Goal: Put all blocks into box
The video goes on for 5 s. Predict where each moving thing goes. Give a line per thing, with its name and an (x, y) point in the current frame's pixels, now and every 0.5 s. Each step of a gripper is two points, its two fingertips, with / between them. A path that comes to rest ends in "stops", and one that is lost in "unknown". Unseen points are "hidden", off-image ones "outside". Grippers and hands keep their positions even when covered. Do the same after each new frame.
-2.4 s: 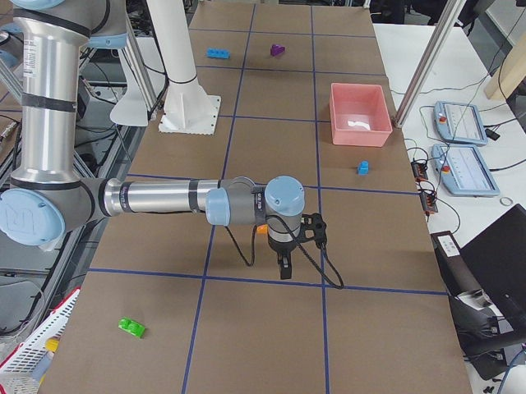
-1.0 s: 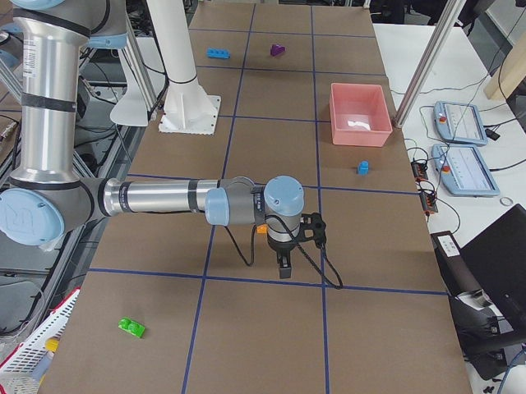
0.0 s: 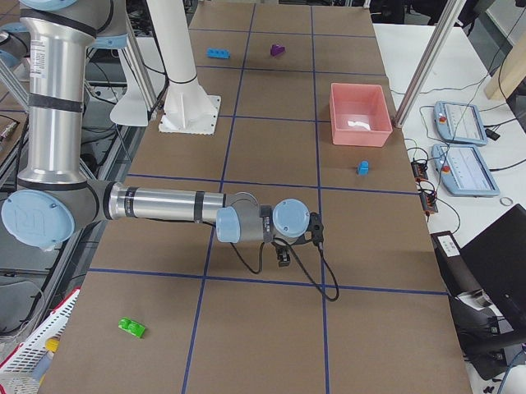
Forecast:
orange block: hidden hidden hidden (265, 227) (269, 224) (286, 204) (303, 185) (319, 163) (335, 138) (351, 114) (353, 113)
robot's left gripper: outside/(289, 1) outside/(288, 2) outside/(288, 2) outside/(288, 2) outside/(287, 2) outside/(287, 2) (289, 6)/(289, 10) (286, 20)/(290, 27) (280, 33)/(287, 40) (276, 35)/(284, 42) (274, 38)/(282, 46)
robot's right gripper: (277, 229)/(281, 257) (281, 219)/(286, 244) (280, 209)/(283, 231) (274, 217)/(276, 238) (270, 223)/(271, 236) (268, 219)/(269, 227) (295, 196)/(296, 203) (330, 153)/(330, 159) (357, 114)/(356, 120) (359, 107)/(358, 112) (359, 104)/(356, 115)

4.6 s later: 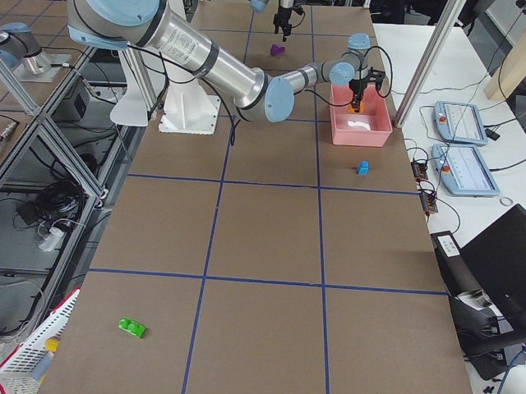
orange block: (355, 108) (353, 114) hidden hidden hidden (353, 116) stops
purple block: (277, 50) (277, 50) (279, 52) (283, 54) (287, 57) (309, 64) (327, 75) (334, 87) (342, 98) stops
robot's left gripper: (276, 35)/(283, 42) (273, 40)/(281, 47) (272, 43)/(280, 51) (273, 48)/(277, 52) (281, 54)/(284, 57) (306, 65)/(309, 67) (342, 72)/(347, 74) (356, 81)/(360, 83) (354, 78)/(366, 84) (343, 65)/(355, 71) (316, 45)/(324, 50)
robot's right gripper: (358, 108)/(357, 113) (361, 102)/(356, 115) (367, 100)/(362, 114) (369, 109)/(364, 125) (368, 132)/(365, 149) (363, 164)/(361, 183) (339, 202)/(336, 226) (285, 242)/(281, 268) (228, 274)/(220, 301) (171, 301)/(161, 330) (144, 315)/(130, 345)

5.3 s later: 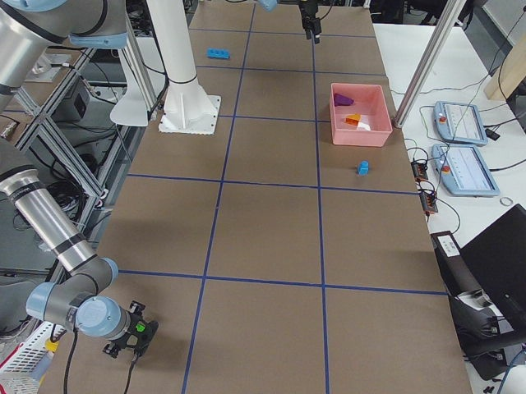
green block: (134, 327) (147, 319) (185, 294) (264, 240) (315, 192) (334, 151) (353, 110) (360, 100) (362, 101) hidden hidden
long blue block: (218, 53) (218, 53) (218, 53) (218, 53) (218, 53) (218, 53) (218, 53) hidden hidden hidden (301, 60)
robot's left gripper: (310, 41)/(318, 45) (296, 35)/(301, 40) (265, 33)/(265, 42) (247, 36)/(243, 45) (235, 48)/(231, 57) (227, 52)/(224, 60) (224, 52)/(221, 58) (223, 54)/(222, 57) (221, 52)/(220, 55) (233, 48)/(233, 50) (287, 57)/(288, 59)
robot's right gripper: (140, 317)/(124, 346) (145, 317)/(139, 327) (181, 301)/(176, 311) (273, 251)/(270, 261) (332, 173)/(330, 181) (355, 121)/(353, 128) (361, 100)/(359, 106) (366, 98)/(363, 104) (366, 97)/(362, 106) (383, 100)/(375, 116) (385, 140)/(379, 158)

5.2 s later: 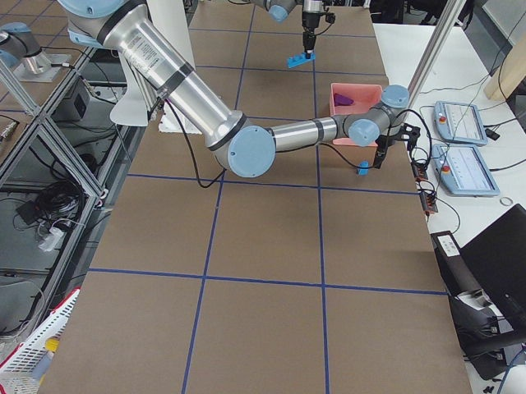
long blue block: (301, 60) (354, 65) (361, 84) (363, 103) (360, 104) (358, 105) (355, 105) hidden hidden (355, 105) (355, 105)
small blue block: (362, 167) (362, 167) (362, 167) (363, 167) (366, 147) (370, 127) (374, 107) hidden hidden (342, 128) (342, 128)
robot's left gripper: (307, 58)/(309, 60) (360, 61)/(363, 63) (372, 76)/(376, 78) (369, 82)/(375, 85) (372, 71)/(382, 76) (365, 54)/(373, 58) (354, 31)/(358, 34) (338, 10)/(335, 16) outside/(322, 4) outside/(316, 2) outside/(303, 3)
robot's right gripper: (383, 150)/(377, 167) (376, 156)/(369, 173) (366, 159)/(362, 175) (363, 161)/(360, 176) (365, 163)/(364, 169) (384, 126)/(383, 133) (373, 105)/(371, 111) (368, 98)/(363, 114) (354, 130)/(351, 148) (318, 192)/(320, 214) (293, 222)/(294, 248)

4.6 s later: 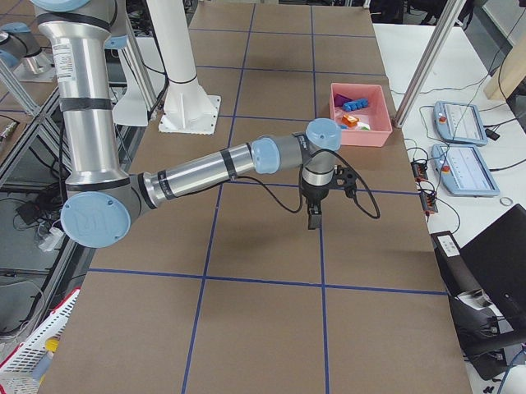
robot's left gripper: outside/(314, 2) outside/(302, 3) outside/(300, 4) outside/(297, 2) outside/(294, 1) outside/(293, 1) outside outside stops
robot's right gripper: (309, 204)/(312, 227) (291, 225)/(292, 250) (284, 236)/(283, 262) (282, 236)/(280, 263) (284, 235)/(281, 262) (281, 237)/(277, 265) (281, 234)/(277, 262) (277, 241)/(271, 270) (278, 241)/(272, 269) (280, 244)/(276, 273) (282, 248)/(278, 277)

